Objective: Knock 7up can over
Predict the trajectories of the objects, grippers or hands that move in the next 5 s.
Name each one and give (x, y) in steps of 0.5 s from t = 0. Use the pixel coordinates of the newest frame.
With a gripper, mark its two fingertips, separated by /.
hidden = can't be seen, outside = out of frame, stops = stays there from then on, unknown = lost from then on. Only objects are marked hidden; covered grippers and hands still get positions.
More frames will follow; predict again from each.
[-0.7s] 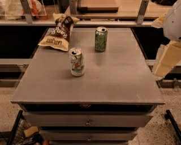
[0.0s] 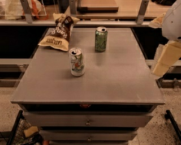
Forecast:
robot gripper with beige fingers: (153, 78)/(149, 25) (135, 77)/(131, 31) (117, 77)/(114, 37) (113, 77)/(110, 38) (104, 78)/(100, 39) (96, 79)/(92, 42) (90, 81)/(87, 46) (87, 79)/(85, 47) (82, 77)/(81, 48) (77, 72)/(78, 52) (75, 68)/(77, 56)

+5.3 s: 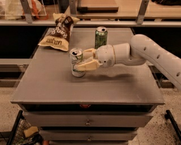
white 7up can: (77, 63) (82, 56) (84, 49) (79, 52) (74, 60) (71, 69) (68, 75) (67, 78) (66, 80) (64, 80) (59, 79)
robot gripper with beige fingers: (76, 67)/(77, 56) (81, 62)/(81, 49) (85, 56)/(81, 42) (84, 61)/(74, 46) (82, 68)/(68, 56) (80, 74)/(64, 64) (77, 80)/(60, 71) (76, 81)/(59, 73) (75, 83)/(57, 75) (85, 85)/(45, 70) (88, 85)/(42, 69)

